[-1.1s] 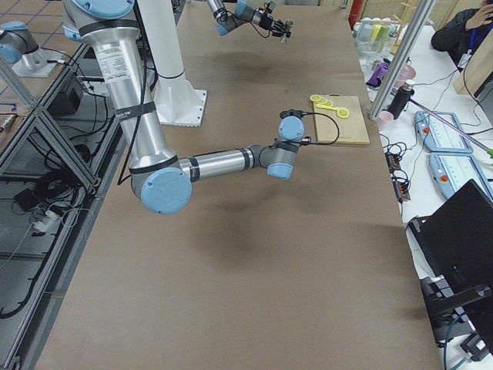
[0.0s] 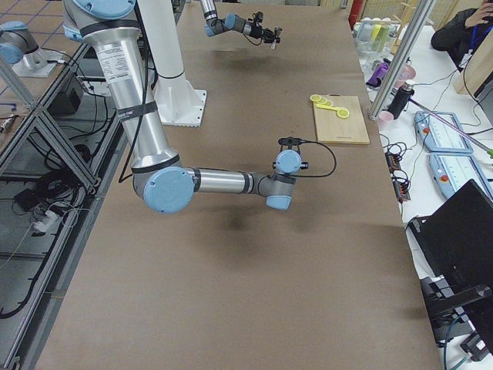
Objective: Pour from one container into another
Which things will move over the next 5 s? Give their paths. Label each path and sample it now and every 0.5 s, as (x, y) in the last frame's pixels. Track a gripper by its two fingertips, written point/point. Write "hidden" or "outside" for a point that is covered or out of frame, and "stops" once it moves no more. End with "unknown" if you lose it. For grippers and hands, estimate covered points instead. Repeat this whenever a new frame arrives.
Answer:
robot's left gripper: (280, 41)/(280, 42) (278, 44)/(279, 46) (277, 45)/(277, 47) (276, 46)/(276, 48) (275, 44)/(275, 50) (271, 42)/(271, 50) (266, 40)/(266, 48) (260, 40)/(258, 48) (253, 44)/(250, 51) (252, 46)/(249, 55) (259, 50)/(256, 60)
robot's right gripper: (286, 168)/(296, 168) (284, 171)/(294, 171) (282, 174)/(293, 173) (281, 174)/(292, 174) (280, 174)/(292, 173) (277, 171)/(296, 170) (281, 160)/(301, 160) (295, 144)/(314, 147) (321, 146)/(340, 156) (328, 169)/(344, 184) (318, 196)/(327, 215)

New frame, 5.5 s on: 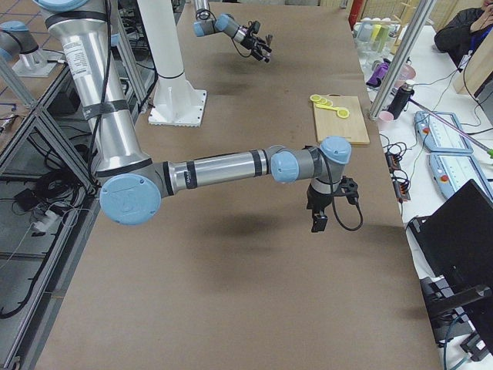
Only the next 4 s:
robot's left gripper: (274, 52)/(271, 61) (292, 44)/(289, 54) (304, 31)/(300, 40) (299, 17)/(298, 25) (285, 4)/(288, 10) outside/(274, 0) outside outside outside
robot's right gripper: (308, 210)/(313, 232) (287, 217)/(286, 242) (277, 234)/(272, 260) stops

